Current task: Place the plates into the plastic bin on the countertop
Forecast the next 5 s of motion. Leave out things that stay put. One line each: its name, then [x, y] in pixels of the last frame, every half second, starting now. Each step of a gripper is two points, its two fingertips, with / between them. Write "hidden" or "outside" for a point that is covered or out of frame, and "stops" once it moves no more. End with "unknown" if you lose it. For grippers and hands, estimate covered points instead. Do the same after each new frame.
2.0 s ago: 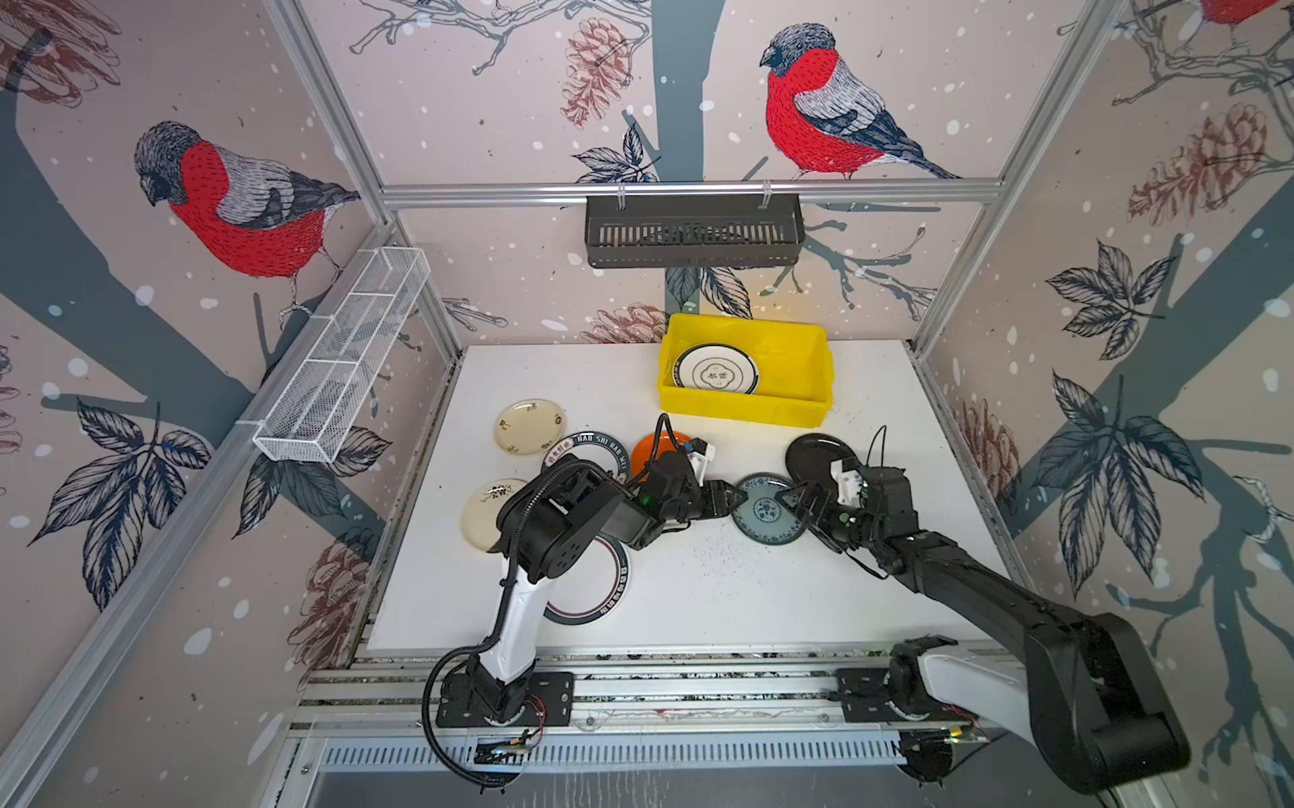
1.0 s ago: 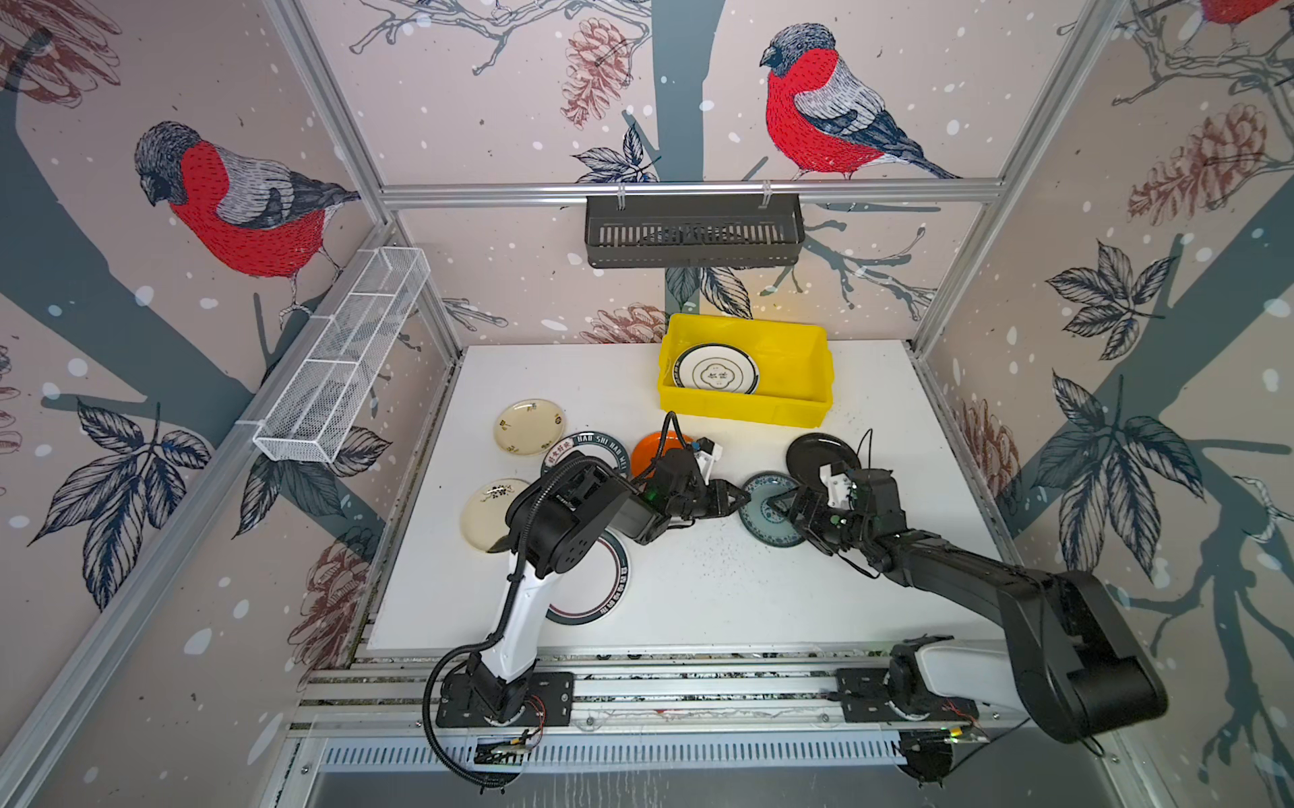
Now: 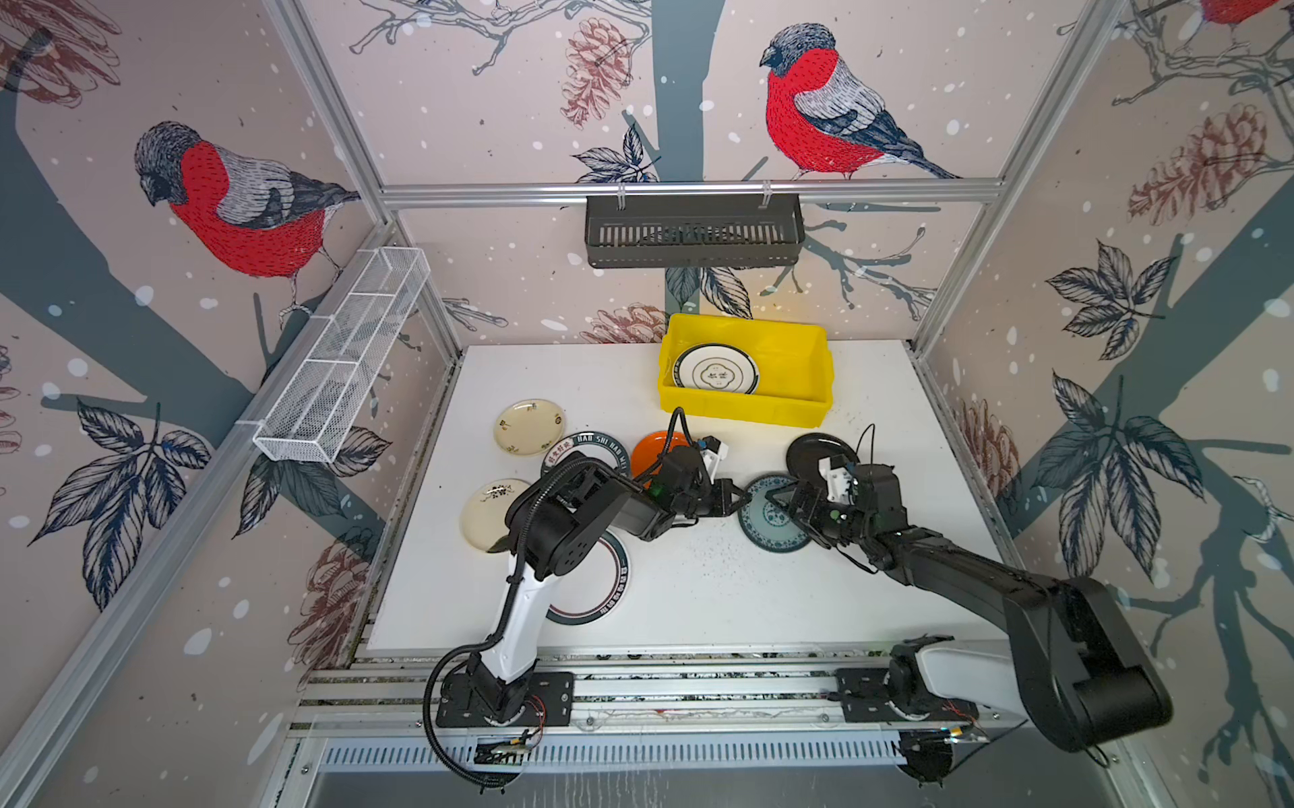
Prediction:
blue patterned plate: [774, 511] [761, 458] [747, 405] [732, 366] [714, 360] stops
robot's left gripper: [749, 498]/[750, 497] [742, 481]/[744, 481] [722, 403]/[724, 403] [706, 347]/[708, 347] [684, 349]/[686, 349] [676, 347]/[697, 347] [665, 358]/[693, 359] [658, 382]/[693, 389] [643, 401]/[681, 409] stops
robot's right gripper: [767, 495]/[791, 517] [772, 478]/[797, 497] [786, 466]/[811, 480] [805, 468]/[831, 481] [807, 472]/[836, 486] [811, 466]/[841, 482] [841, 464]/[875, 490] [841, 474]/[865, 495] [844, 478]/[862, 493] [832, 471]/[849, 484] [821, 463]/[836, 474]

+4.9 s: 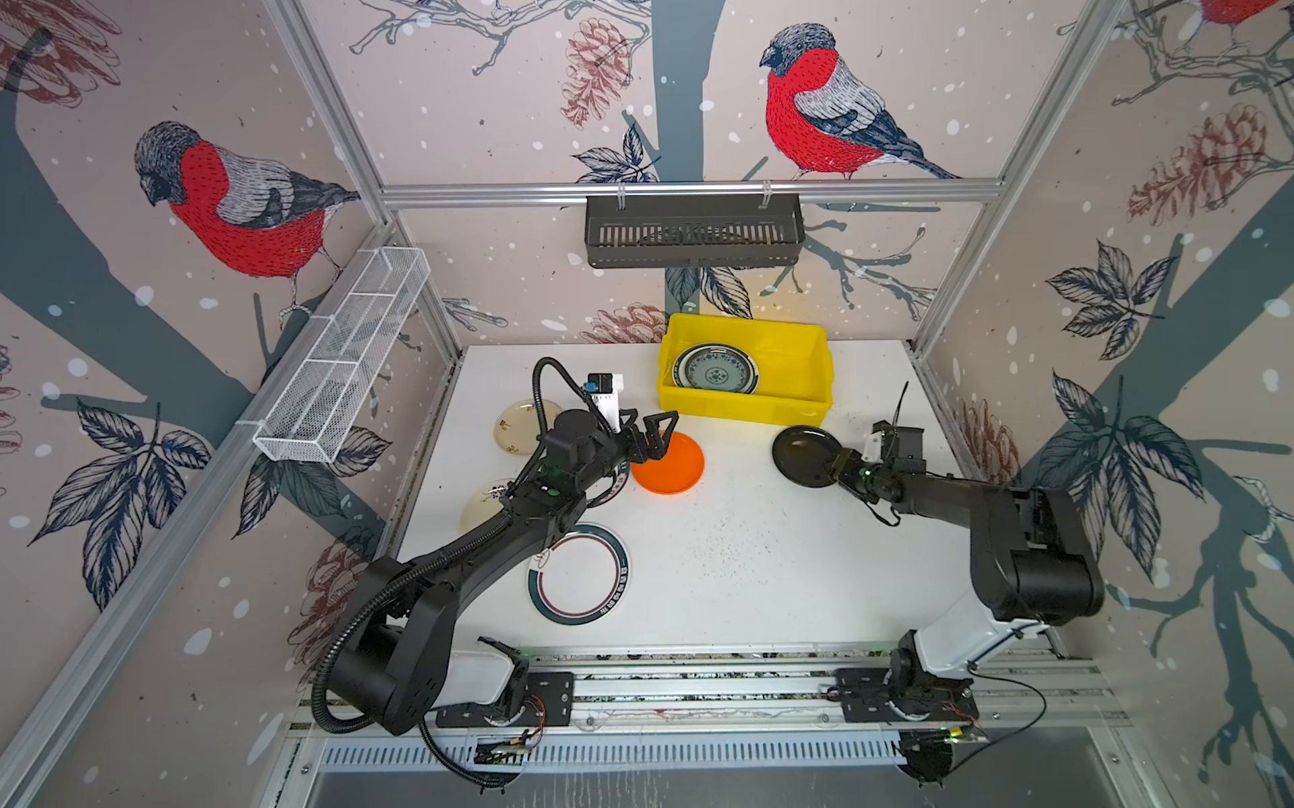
black plate: [807, 457] [797, 453] [791, 452] [787, 452] [791, 463] [793, 449] [785, 405] [760, 362] [736, 353] [726, 362] [719, 366]
robot's left gripper: [638, 411]/[676, 414] [641, 411]/[678, 414] [644, 414]/[681, 416] [646, 414]/[682, 417] [647, 423]/[683, 426] [646, 428]/[681, 432] [638, 433]/[675, 436] [629, 433]/[669, 436] [595, 424]/[639, 422] stops
robot's right gripper: [822, 465]/[839, 477] [817, 460]/[829, 470] [816, 461]/[823, 467] [817, 462]/[819, 463] [823, 469]/[825, 470] [825, 461]/[828, 463] [826, 421]/[828, 422] [790, 359]/[792, 360] [761, 353]/[763, 354] [749, 359]/[752, 361] [737, 349]/[766, 358]

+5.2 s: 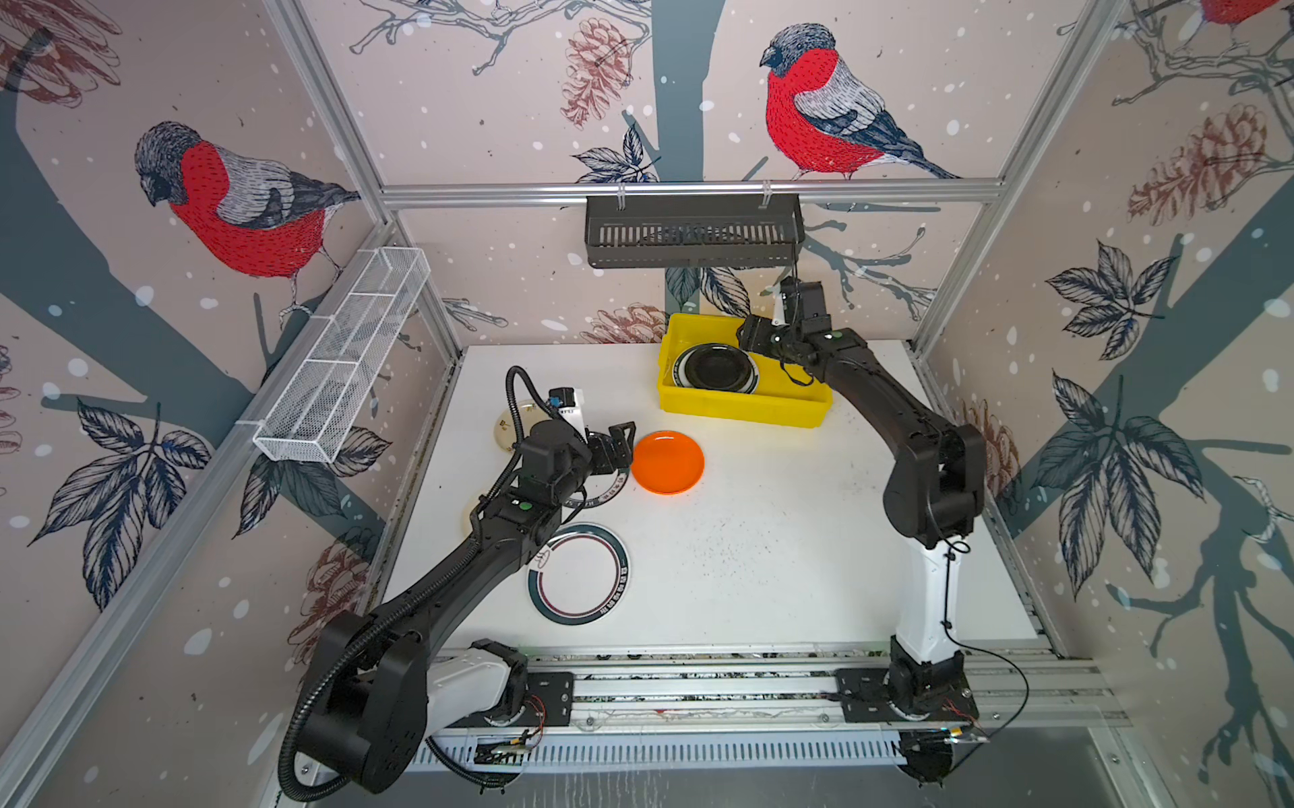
orange plate: [667, 461] [667, 461] [667, 461] [667, 461] [667, 461] [667, 461] [667, 461] [663, 461] [675, 461] [687, 453] [701, 417]
robot's left gripper: [589, 429]/[632, 425] [585, 447]/[627, 440] [600, 462]/[638, 455] [606, 465]/[643, 458] [612, 468]/[648, 460] [615, 472]/[650, 464] [615, 473]/[650, 466] [616, 474]/[651, 467] [617, 475]/[652, 468] [616, 474]/[651, 467] [612, 453]/[646, 449]
robot's right gripper: [738, 332]/[769, 340] [737, 369]/[770, 376] [724, 417]/[756, 424] [691, 455]/[713, 458] [695, 459]/[710, 462] [694, 460]/[703, 463] [692, 460]/[699, 461] [695, 457]/[697, 457] [704, 455]/[706, 456] [718, 449]/[720, 449] [734, 414]/[736, 415]

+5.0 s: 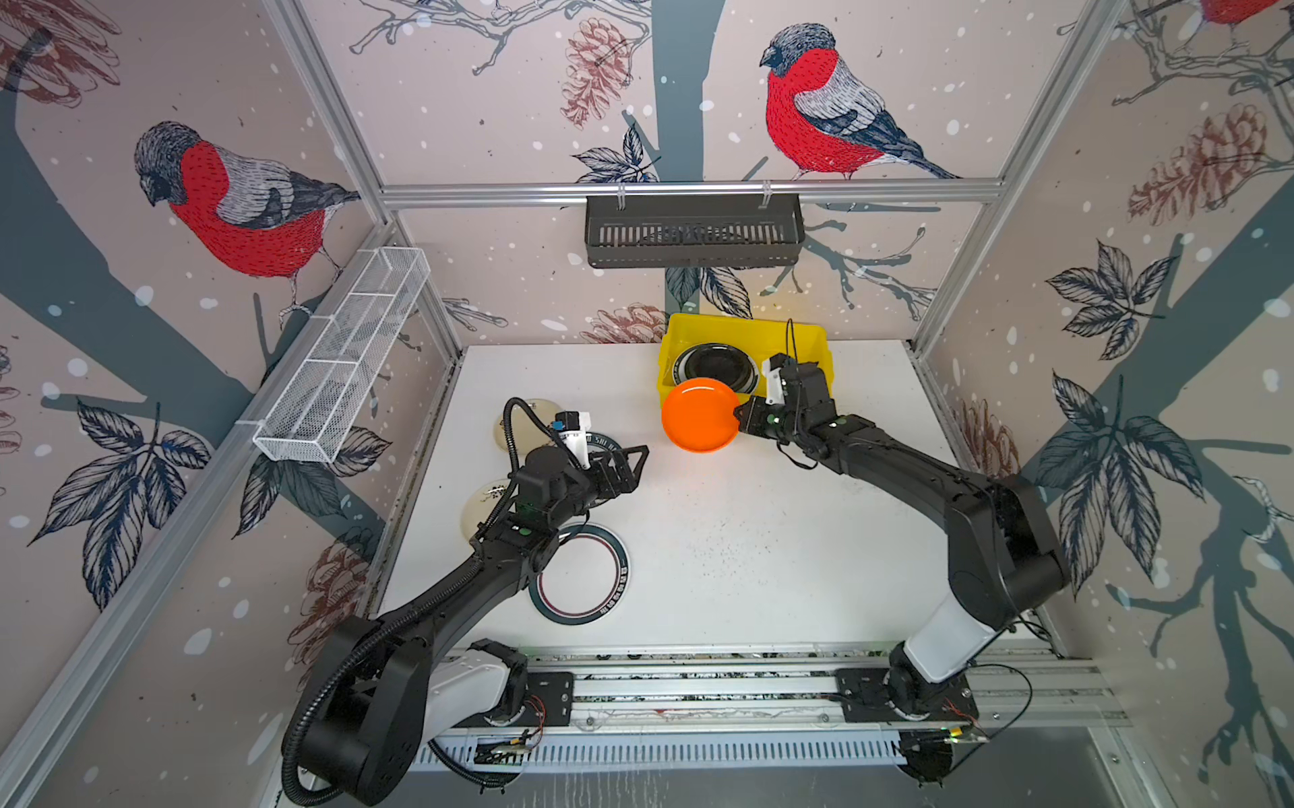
orange plate: [702, 414] [721, 372] [715, 352] [712, 366] stops
white plate with green and red rim: [578, 574] [578, 574] [578, 574] [578, 574] [578, 574] [578, 574] [578, 574] [583, 571] [602, 562] [618, 555] [629, 551]
robot's left gripper: [611, 453]/[646, 449] [611, 457]/[646, 453] [606, 456]/[643, 452] [597, 455]/[637, 451] [569, 480]/[613, 470] [541, 526]/[587, 506] [523, 572]/[565, 540] [522, 582]/[562, 551] [553, 580]/[584, 557] [572, 565]/[593, 550] [584, 560]/[596, 553]
robot's right gripper: [735, 411]/[738, 411] [756, 373]/[758, 374] [744, 353]/[746, 354] [733, 354]/[751, 361] [723, 382]/[753, 386] [695, 451]/[722, 452] [696, 441]/[722, 440] [716, 441]/[741, 443] [717, 441]/[741, 443] [708, 443]/[730, 444] [679, 487]/[699, 485]

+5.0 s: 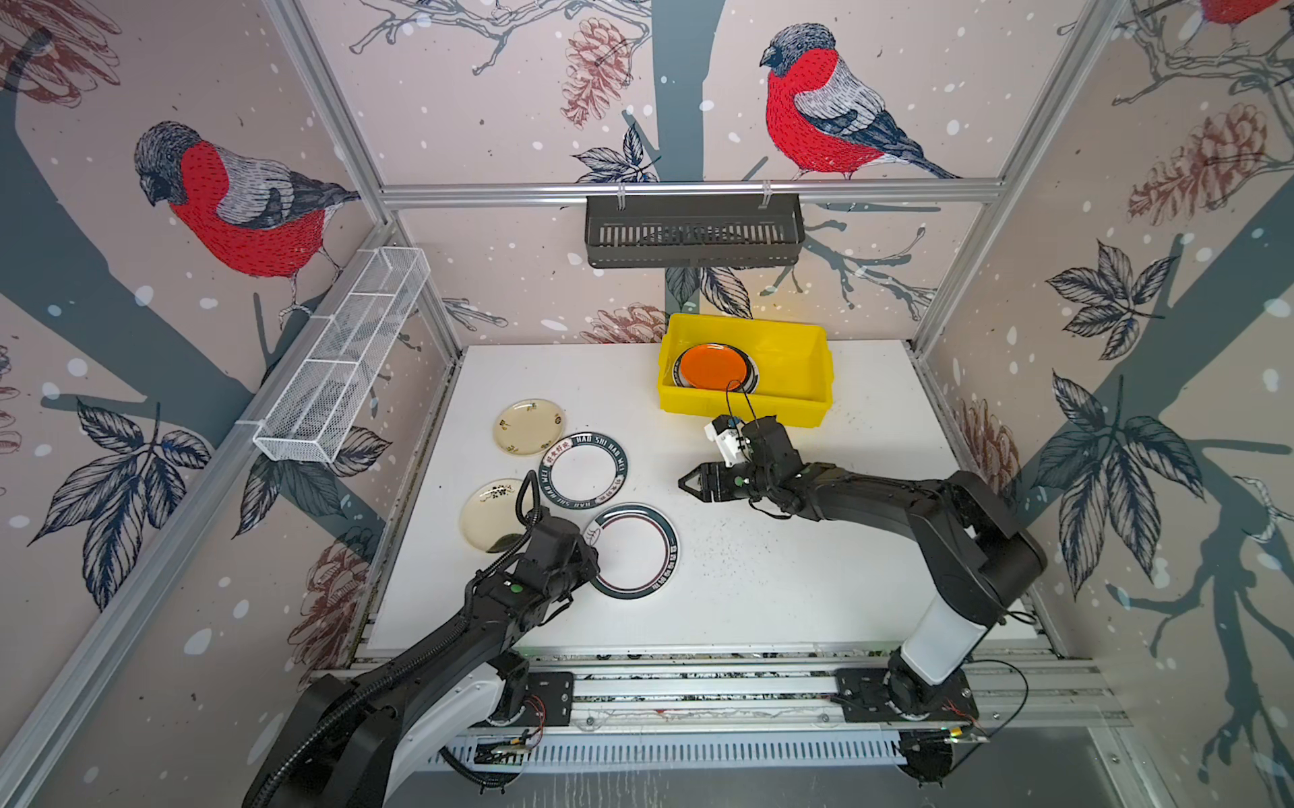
white plate with green and red rim: [629, 551] [639, 545] [648, 543] [651, 539] [655, 539] [655, 539] [655, 539] [651, 541] [643, 543] [661, 519] [680, 482]
robot's left gripper: [584, 561]/[596, 553] [594, 554]/[606, 548] [603, 548]/[614, 542] [607, 541]/[618, 535] [608, 542]/[619, 538] [608, 539]/[620, 535] [603, 547]/[620, 541] [604, 547]/[622, 541] [600, 548]/[615, 543] [596, 523]/[630, 513] [573, 498]/[615, 486]
robot's right gripper: [680, 483]/[700, 481] [672, 508]/[692, 506] [684, 501]/[705, 500] [695, 493]/[716, 493] [700, 500]/[722, 500] [687, 524]/[709, 521] [679, 529]/[699, 526] [682, 530]/[692, 529] [683, 526]/[685, 526] [696, 511]/[698, 511] [719, 474]/[721, 474]

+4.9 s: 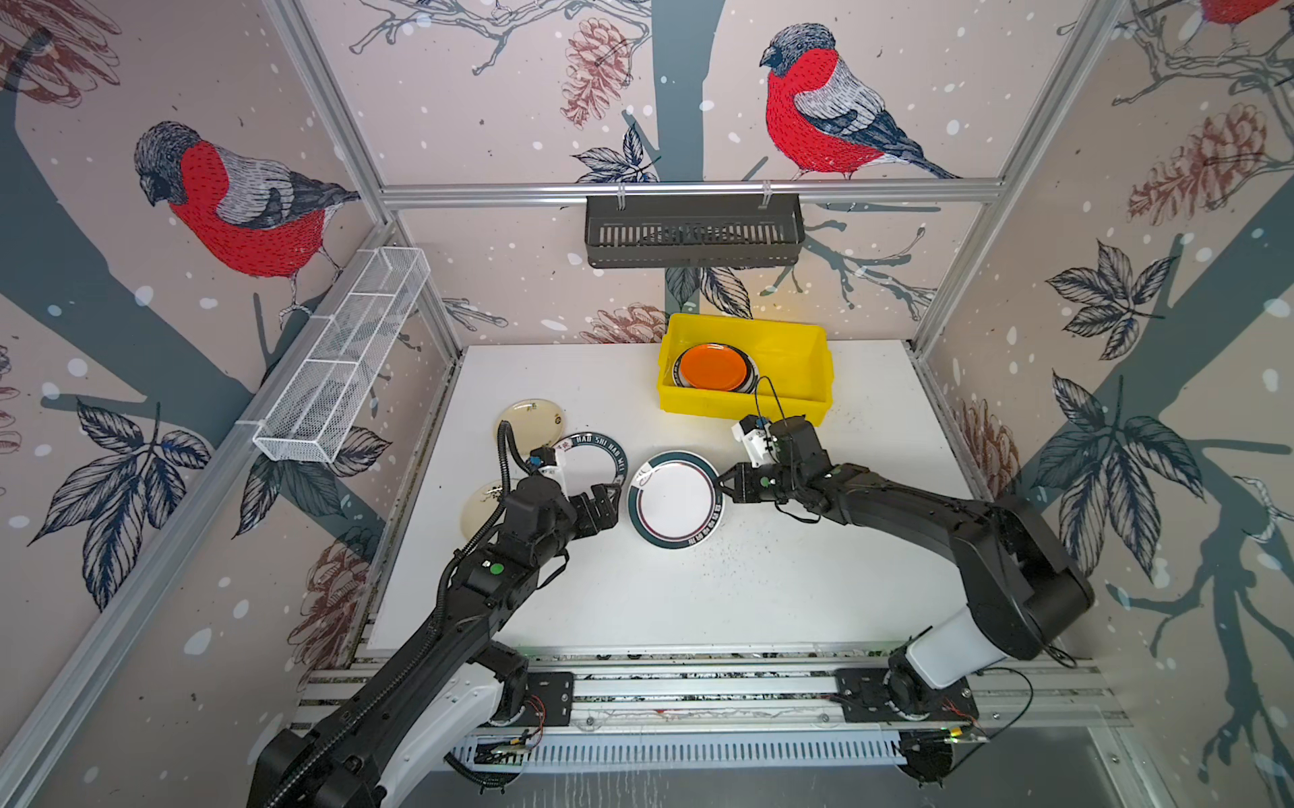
white plate with green and red rim: [675, 499] [698, 414] [720, 353] [720, 353] [722, 364] stops
robot's left gripper: [576, 498]/[618, 487] [571, 492]/[613, 481] [570, 485]/[613, 476] [570, 480]/[614, 471] [564, 487]/[609, 477] [554, 487]/[600, 474] [541, 483]/[587, 467] [532, 482]/[571, 462] [536, 463]/[560, 452] [535, 466]/[551, 459] [542, 475]/[554, 470]
robot's right gripper: [714, 483]/[716, 483] [738, 407]/[740, 407] [756, 354]/[757, 354] [751, 347]/[753, 348] [736, 352]/[760, 362] [733, 350]/[762, 358] [741, 364]/[772, 374] [731, 390]/[761, 399] [755, 403]/[786, 410] stops

